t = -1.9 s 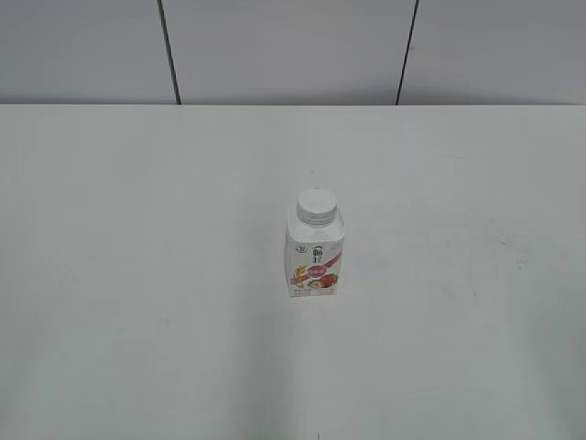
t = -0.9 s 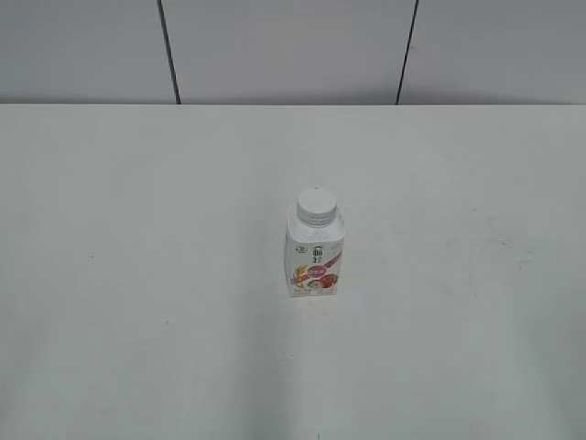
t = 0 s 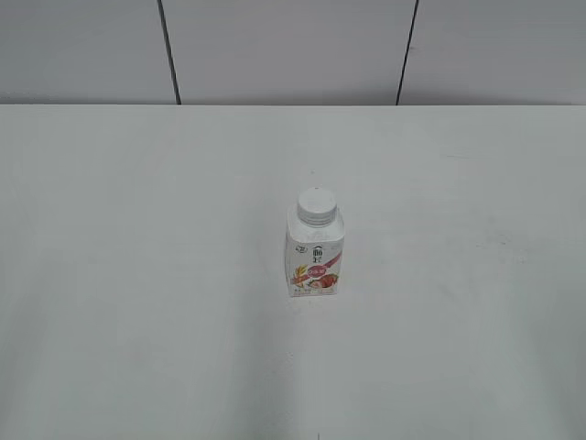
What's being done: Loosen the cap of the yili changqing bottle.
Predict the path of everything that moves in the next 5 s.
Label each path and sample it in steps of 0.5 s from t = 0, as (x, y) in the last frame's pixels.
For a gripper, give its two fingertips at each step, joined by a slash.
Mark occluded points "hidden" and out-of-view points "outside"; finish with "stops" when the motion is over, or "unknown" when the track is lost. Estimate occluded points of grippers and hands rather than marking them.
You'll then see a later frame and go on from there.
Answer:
robot's left gripper: outside outside outside outside outside outside (73, 154)/(105, 173) (164, 181)/(177, 209) (248, 177)/(259, 216) (291, 216)/(301, 254) (304, 223)/(314, 260)

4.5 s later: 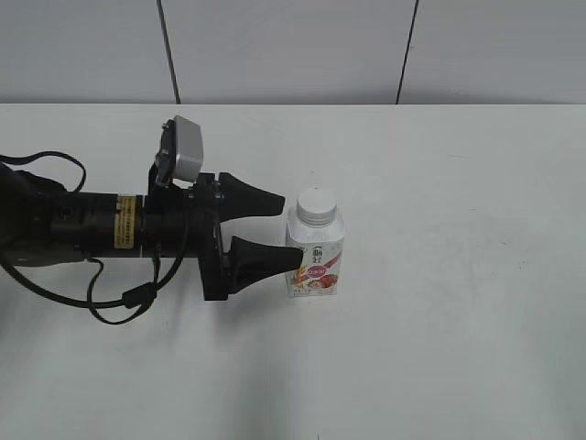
robot's left gripper: (290, 216)/(299, 254) (305, 223)/(314, 260) (305, 228)/(312, 254) stops
robot's right gripper: outside outside outside outside outside outside outside outside (539, 192)/(584, 190) (524, 188)/(569, 186) (423, 170)/(467, 164)

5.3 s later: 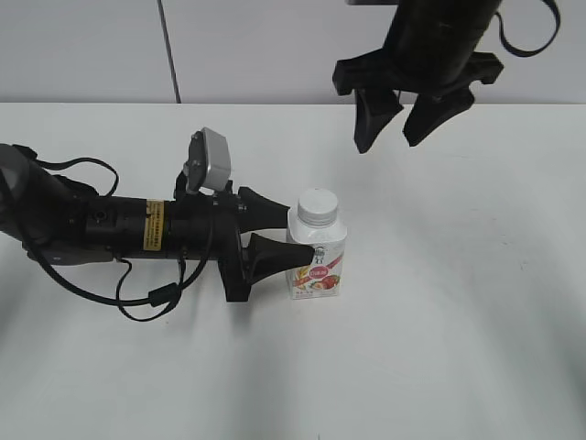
white bottle cap: (318, 203) (318, 203) (318, 203) (318, 203) (318, 203) (318, 204) (319, 204) (318, 204) (318, 183) (319, 166) (349, 150)
robot's right gripper: (362, 147)/(405, 141) (314, 178)/(356, 173) (305, 183)/(348, 180) (300, 201)/(342, 191) (299, 202)/(340, 194) (297, 209)/(333, 202) (304, 215)/(327, 197) (320, 219)/(311, 192) (319, 203)/(310, 175) (302, 169)/(328, 153) (318, 156)/(352, 149)

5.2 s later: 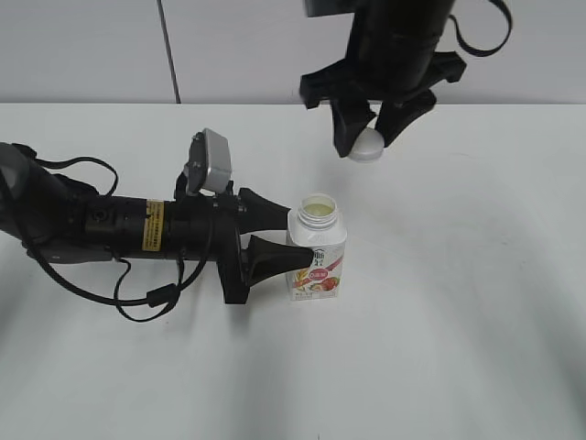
white bottle cap: (364, 146) (414, 196) (442, 243) (431, 249) stops
robot's left gripper: (306, 233)/(312, 260) (306, 233)/(312, 260) (306, 233)/(312, 260) (306, 233)/(312, 261) (295, 229)/(301, 269) (247, 193)/(251, 232) (122, 97)/(152, 131) outside/(15, 124) outside outside outside
robot's right gripper: (349, 149)/(383, 141) (445, 198)/(480, 192) (424, 241)/(455, 237) (409, 247)/(454, 240) (409, 226)/(456, 219) (418, 186)/(467, 178) (421, 130)/(472, 120) (475, 66)/(532, 47) (541, 83)/outside (581, 95)/outside outside

